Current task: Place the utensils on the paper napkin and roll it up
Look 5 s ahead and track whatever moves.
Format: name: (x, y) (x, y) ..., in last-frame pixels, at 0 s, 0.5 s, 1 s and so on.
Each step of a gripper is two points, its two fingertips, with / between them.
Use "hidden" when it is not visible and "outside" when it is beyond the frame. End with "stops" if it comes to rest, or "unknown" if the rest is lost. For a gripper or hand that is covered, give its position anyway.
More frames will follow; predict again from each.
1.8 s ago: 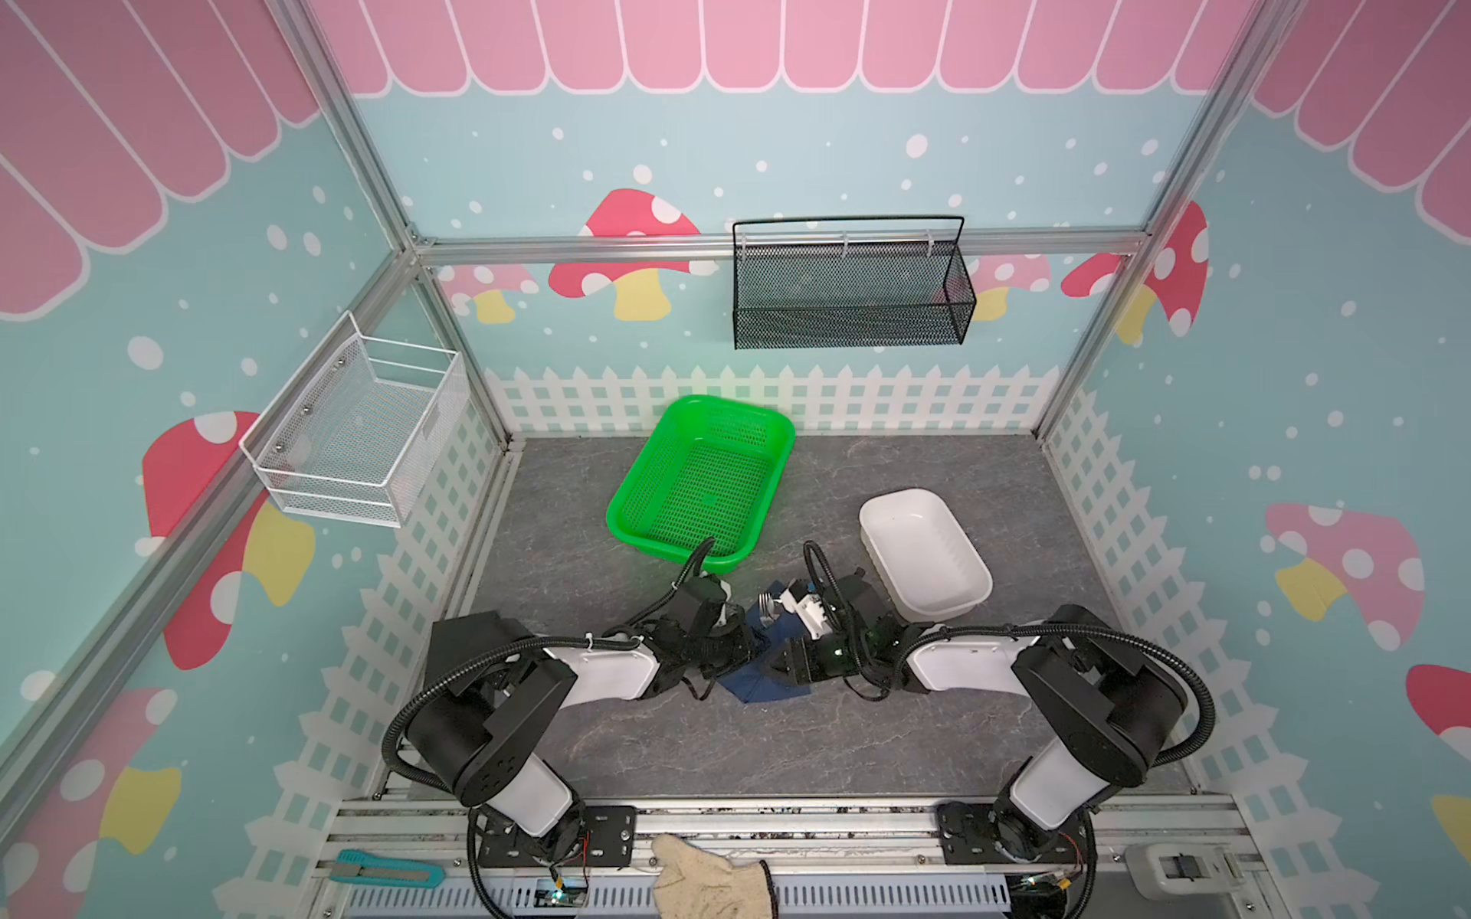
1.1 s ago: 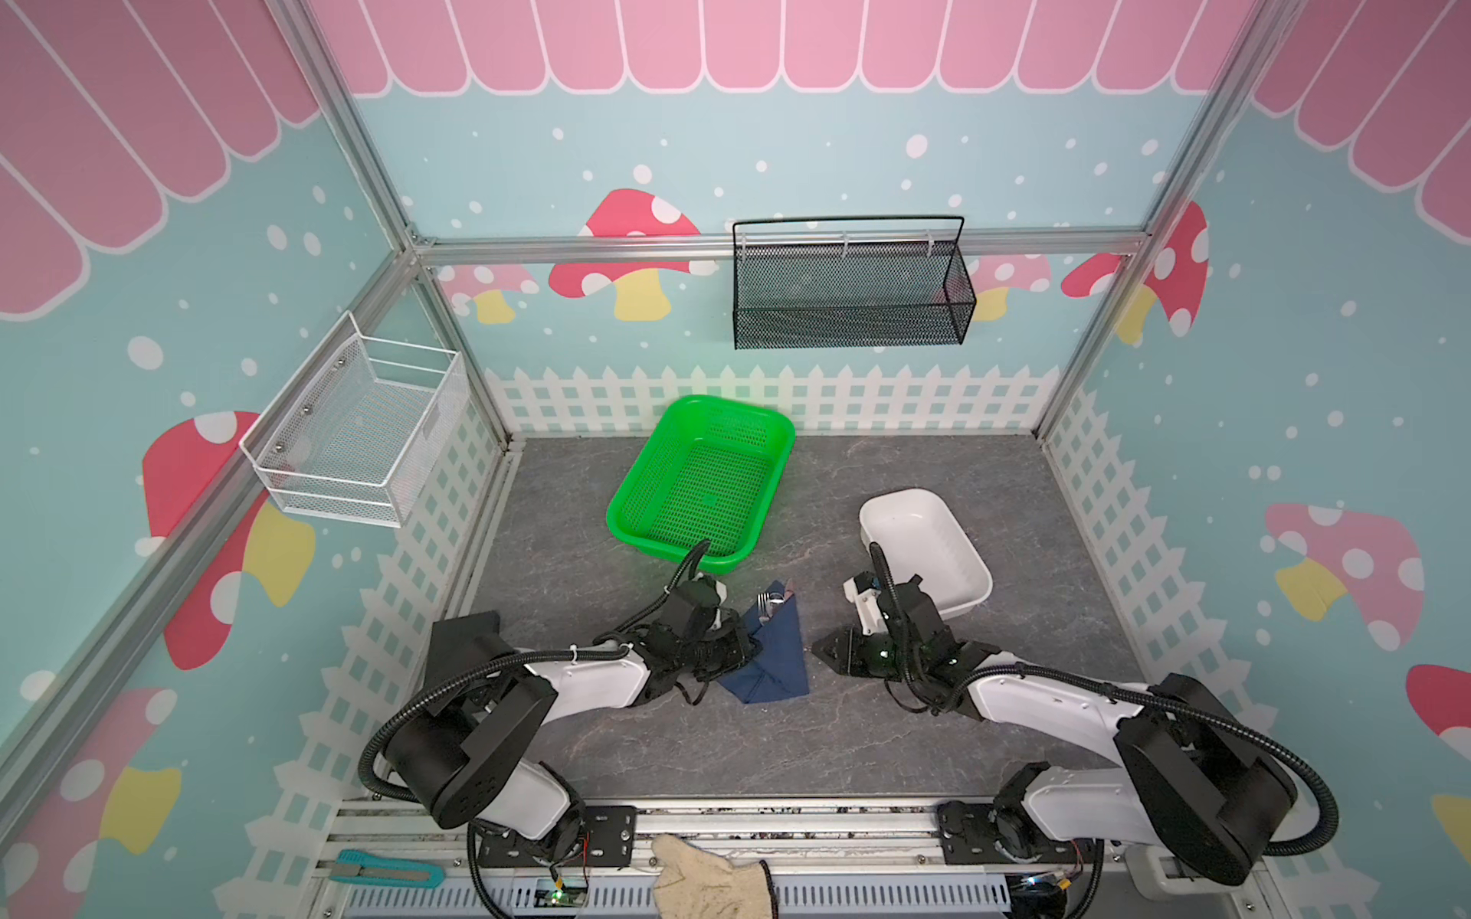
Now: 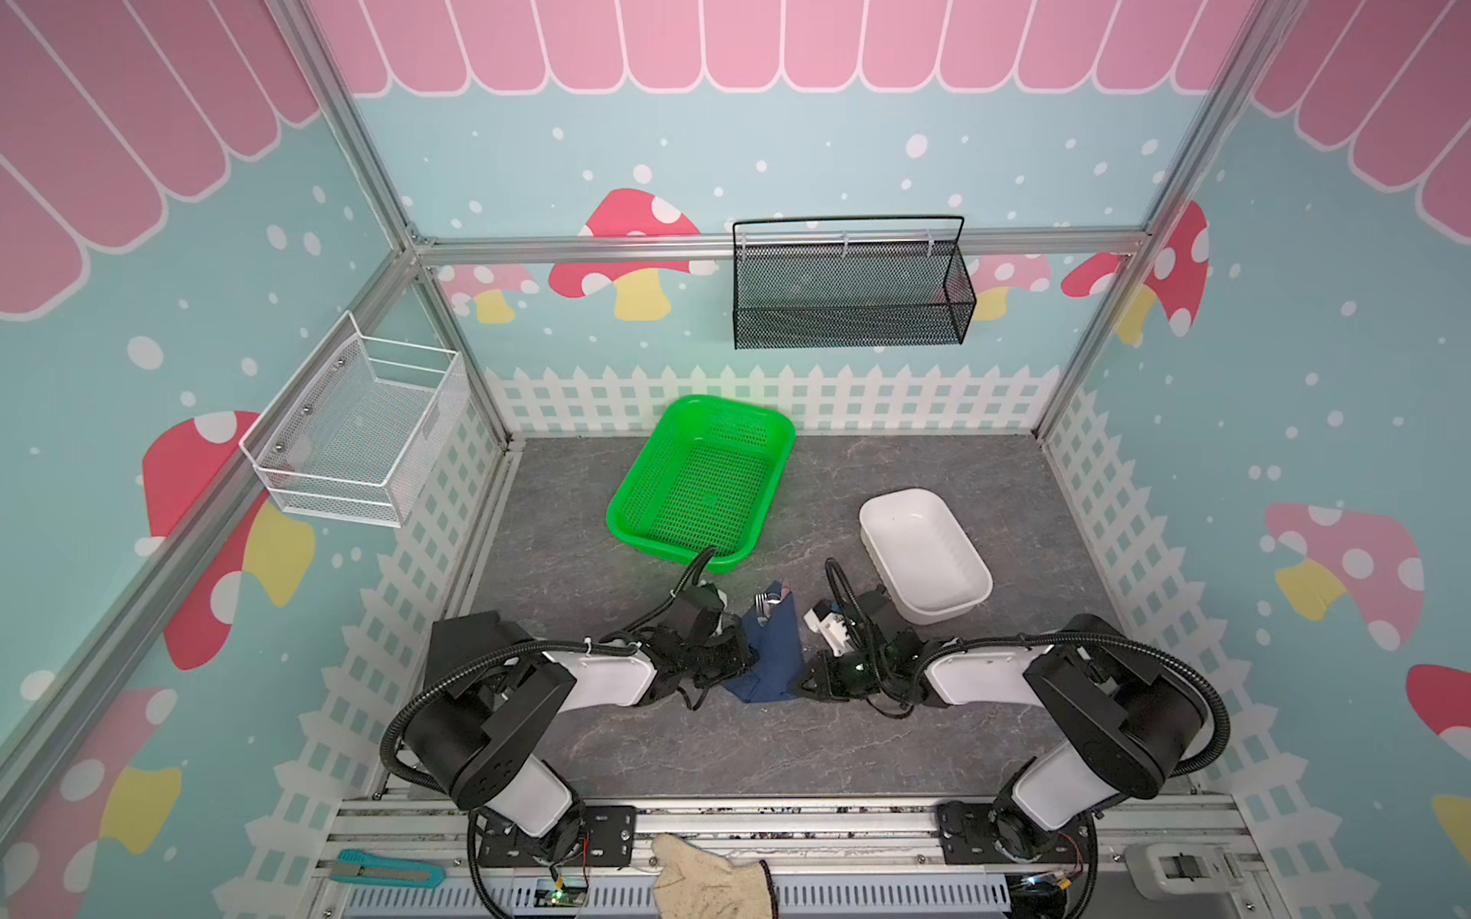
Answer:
robot's left gripper: (757, 657)/(757, 657) (757, 657)/(757, 657) (757, 657)/(757, 657) (757, 657)/(757, 657) (757, 657)/(758, 656) (758, 657)/(758, 656) (758, 657)/(758, 657) (758, 657)/(758, 657) (758, 657)/(758, 657) (742, 650)/(758, 644) (696, 663)/(719, 652)
robot's right gripper: (789, 688)/(794, 689) (788, 678)/(793, 679) (780, 693)/(784, 694) (796, 644)/(800, 645) (793, 647)/(798, 648) (776, 671)/(779, 671) (764, 681)/(767, 681) stops

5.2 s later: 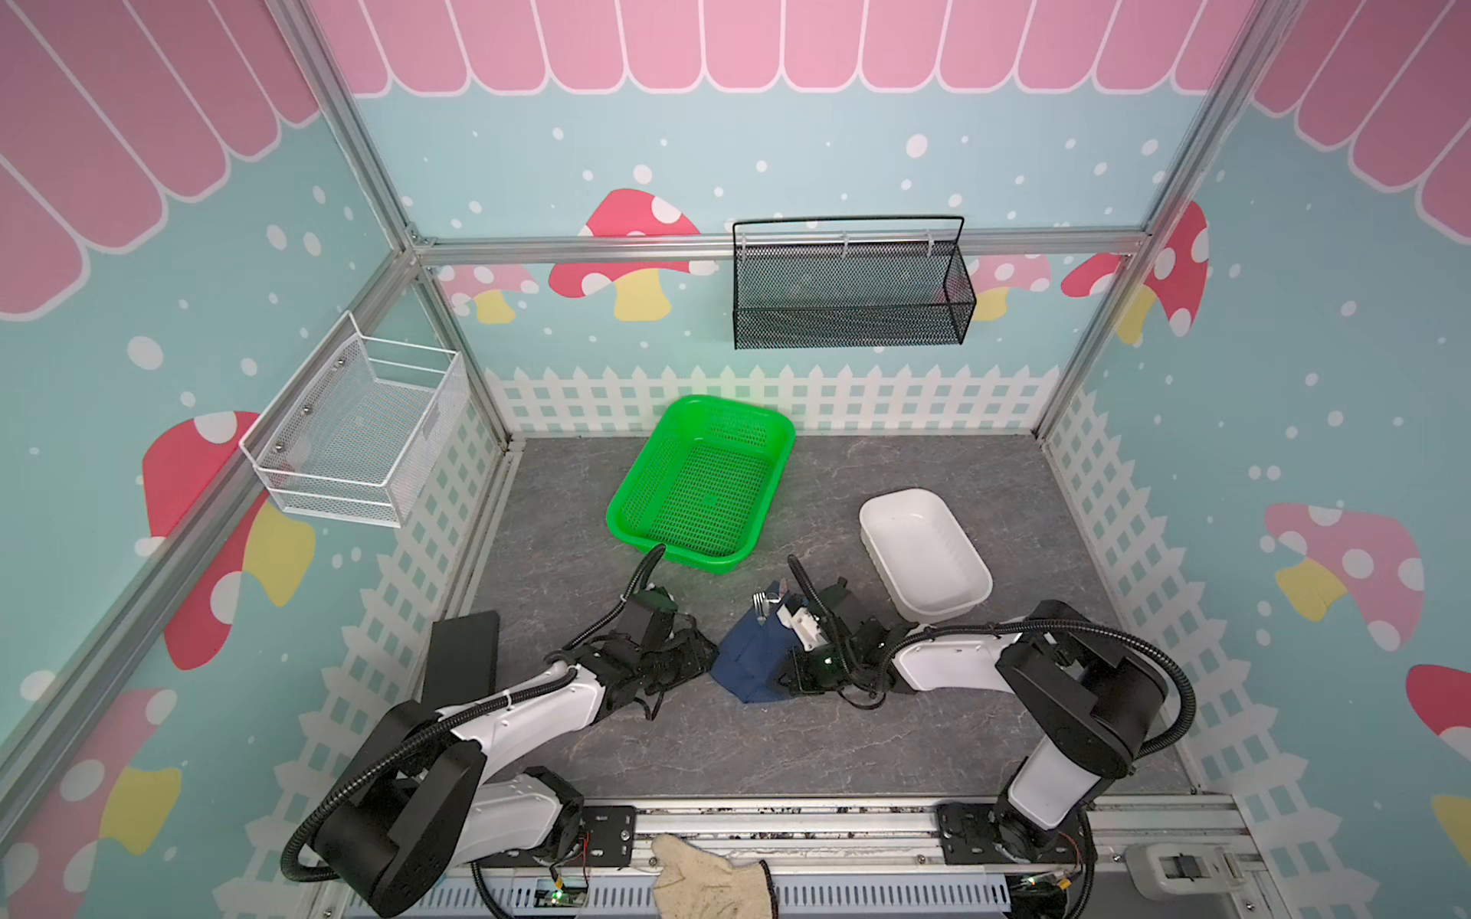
dark blue paper napkin: (763, 655) (763, 655) (763, 655) (768, 652) (779, 648) (784, 648) (791, 648) stops
robot's left gripper: (693, 663)/(716, 652) (709, 664)/(723, 657) (716, 663)/(719, 662) (734, 645)/(734, 645) (770, 637)/(771, 636) (785, 639)/(786, 639) (795, 631)/(795, 631) (811, 634)/(811, 634) (812, 637)/(812, 637) (820, 633)/(820, 633) (826, 636)/(826, 635)
robot's right gripper: (769, 684)/(772, 684) (769, 684)/(773, 684) (769, 684)/(773, 684) (769, 684)/(773, 684) (769, 684)/(773, 684) (777, 678)/(781, 678) (793, 680)/(798, 680) (793, 682)/(798, 682) stops

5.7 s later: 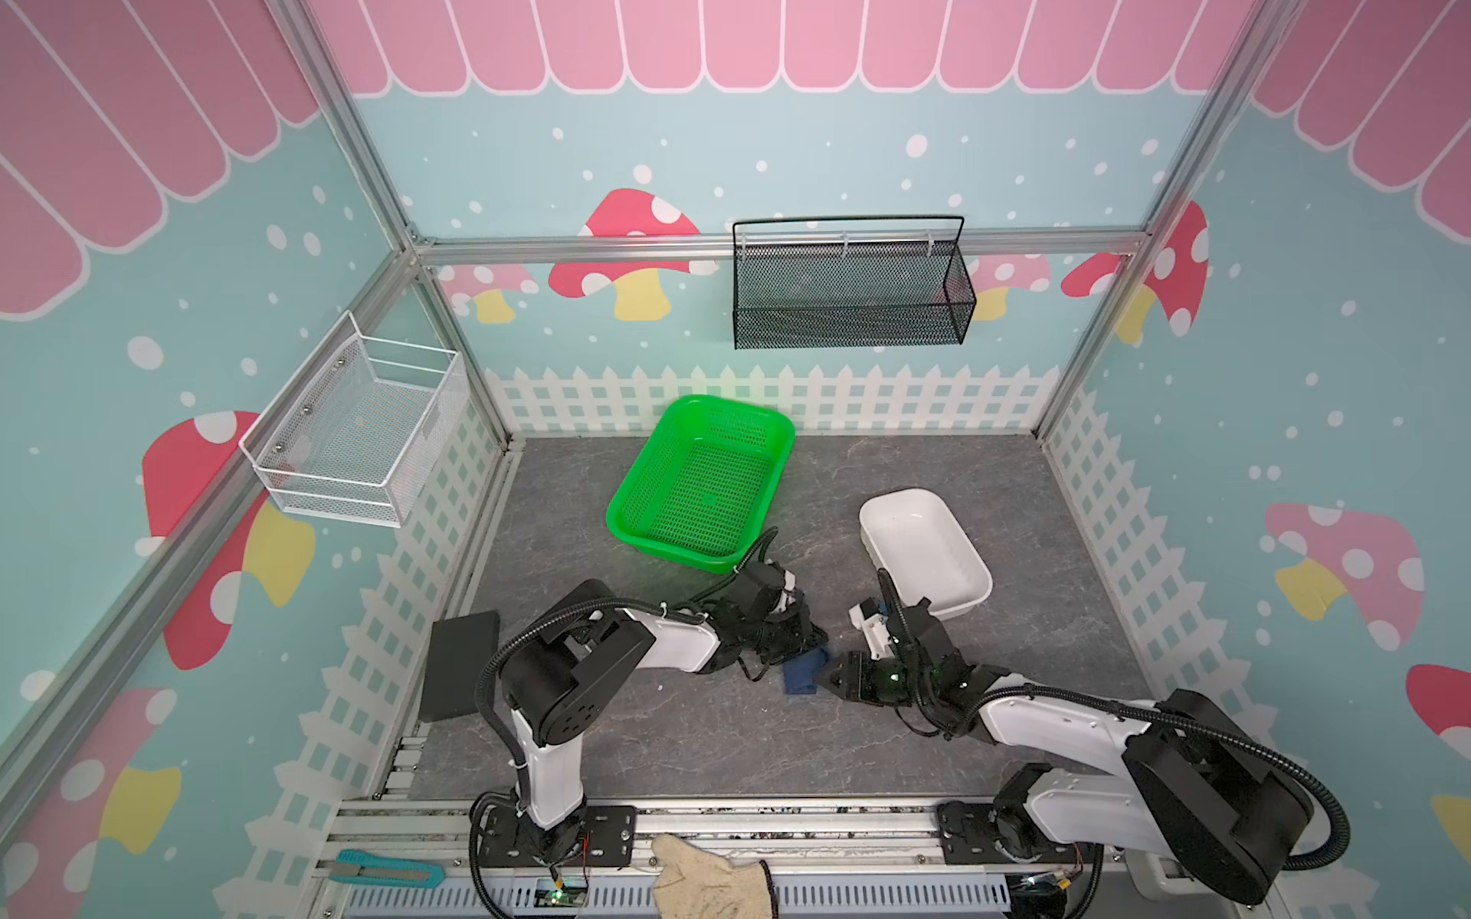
robot's left gripper: (826, 639)/(826, 639) (827, 641)/(827, 641) (829, 643)/(829, 642) (823, 636)/(835, 631) (802, 622)/(811, 619) (804, 647)/(804, 647) stops
robot's right gripper: (815, 676)/(830, 680) (804, 677)/(822, 684) (807, 673)/(815, 676) (814, 681)/(816, 682) (815, 682)/(816, 683) (817, 682)/(818, 682) (820, 661)/(835, 670) (809, 649)/(824, 659) stops

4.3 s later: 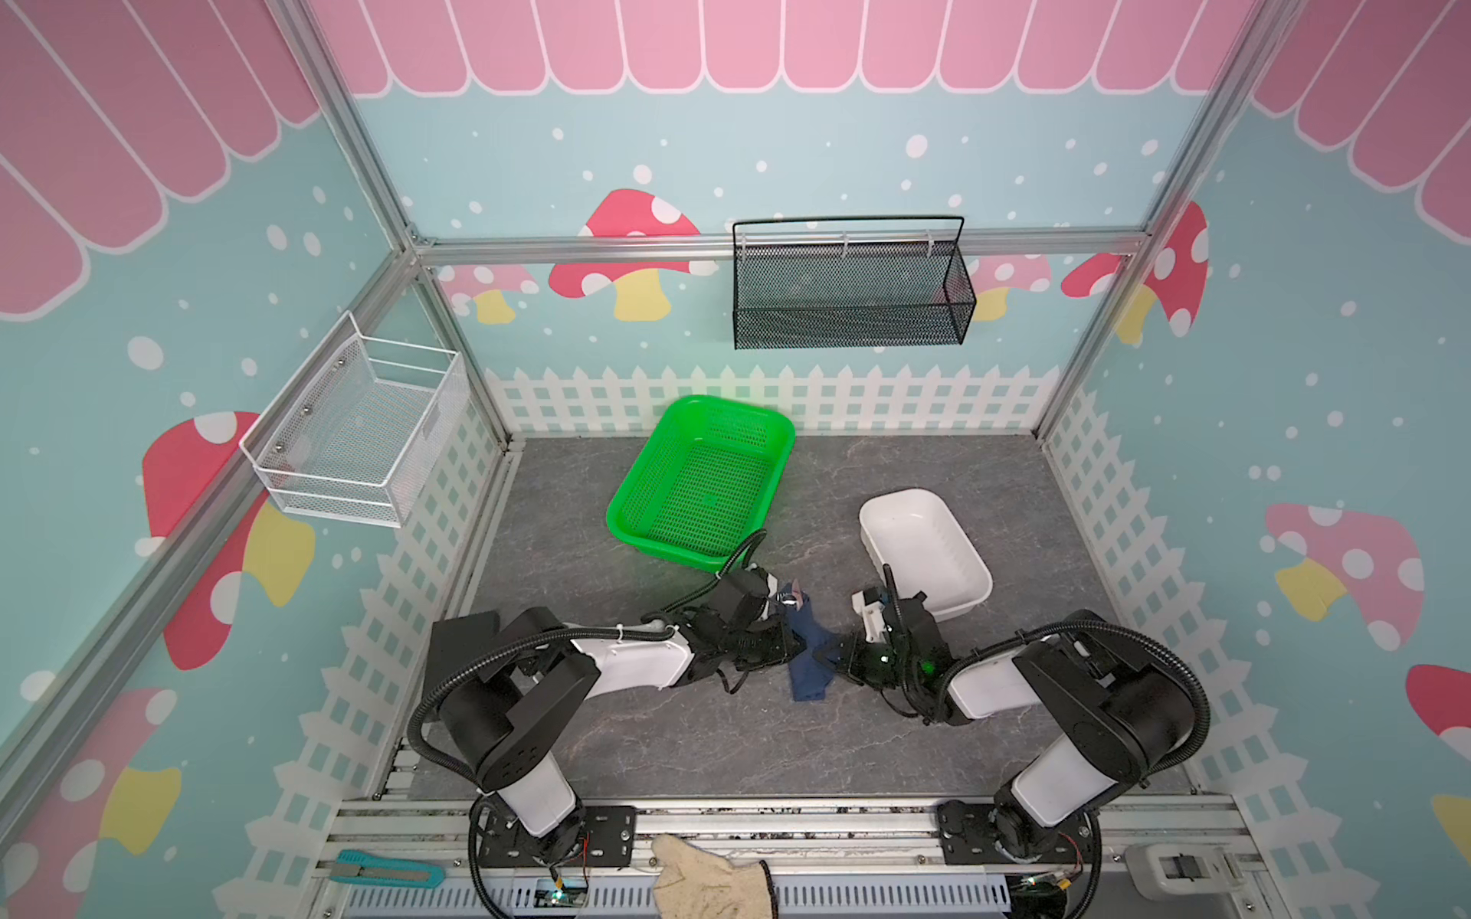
dark blue paper napkin: (811, 652) (811, 652) (811, 652) (811, 652) (811, 651) (811, 650) (811, 648) (811, 631) (810, 598) stops
metal utensils: (800, 639) (800, 639) (800, 639) (801, 638) (801, 637) (802, 636) (802, 632) (801, 615) (800, 581) stops
robot's left gripper: (800, 647)/(805, 646) (797, 655)/(800, 655) (800, 655)/(802, 655) (801, 656)/(802, 656) (799, 655)/(802, 654) (765, 648)/(771, 646) (751, 647)/(762, 642) (757, 637)/(775, 626) (777, 605)/(790, 592) (795, 590)/(800, 580) (803, 579)/(803, 569)
robot's right gripper: (815, 653)/(818, 655) (815, 654)/(819, 656) (807, 645)/(818, 651) (799, 640)/(809, 645) (805, 646)/(807, 647) (808, 643)/(810, 644) (807, 640)/(808, 641) (806, 627)/(808, 627) (803, 590)/(804, 590) stops

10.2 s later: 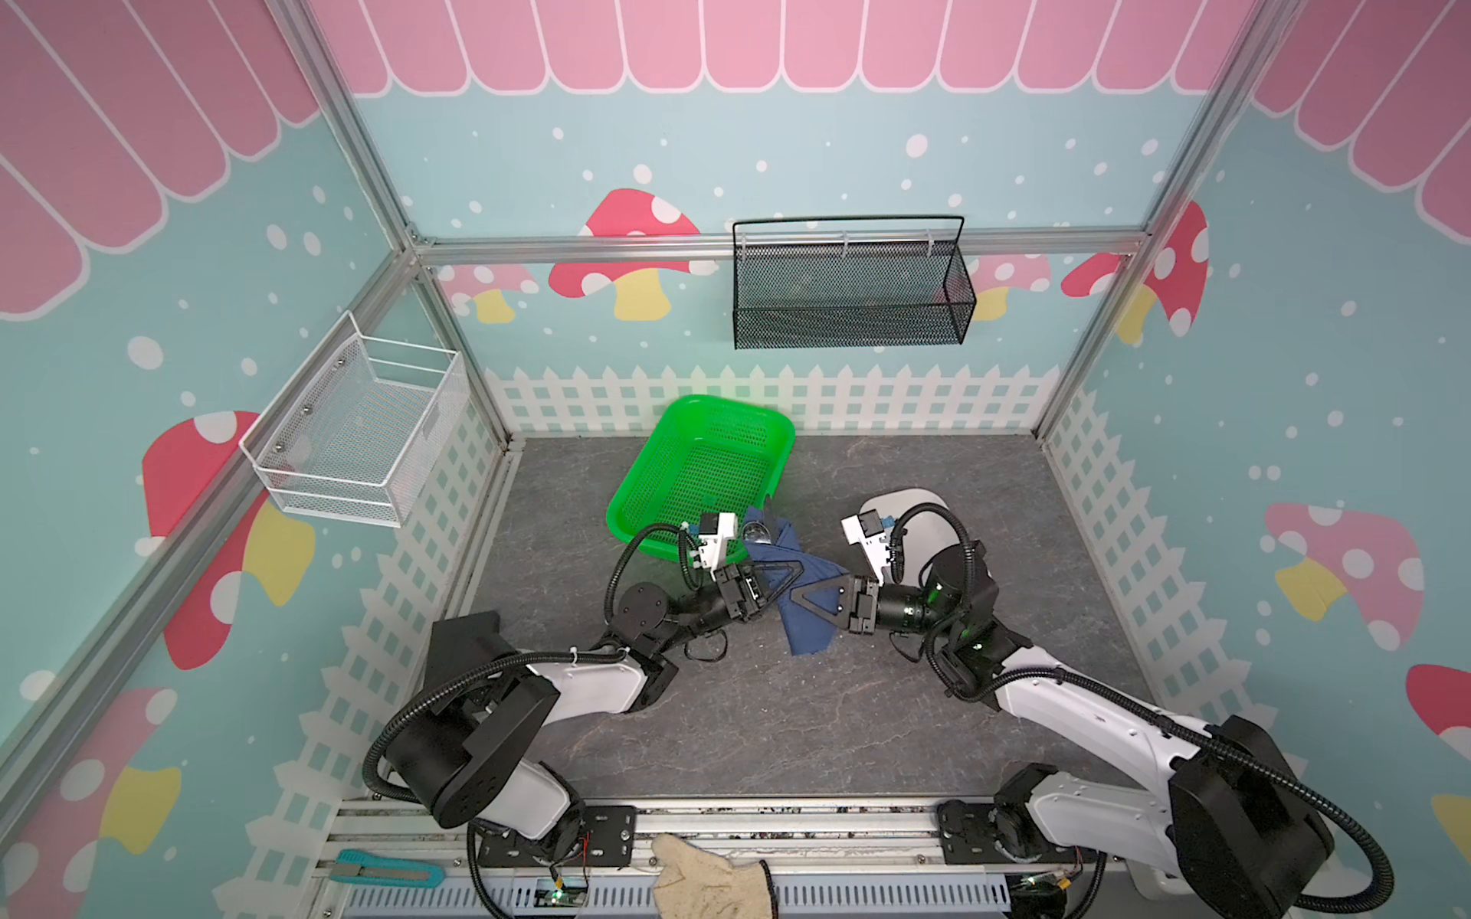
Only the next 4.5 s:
robot's right gripper: (791, 593)/(791, 593) (793, 595)/(795, 593) (815, 584)/(821, 583) (813, 563)/(819, 563) (809, 559)/(814, 560) (827, 560)/(835, 562) (831, 555)/(840, 553) (806, 581)/(817, 578) (798, 591)/(809, 586) (789, 599)/(799, 593)

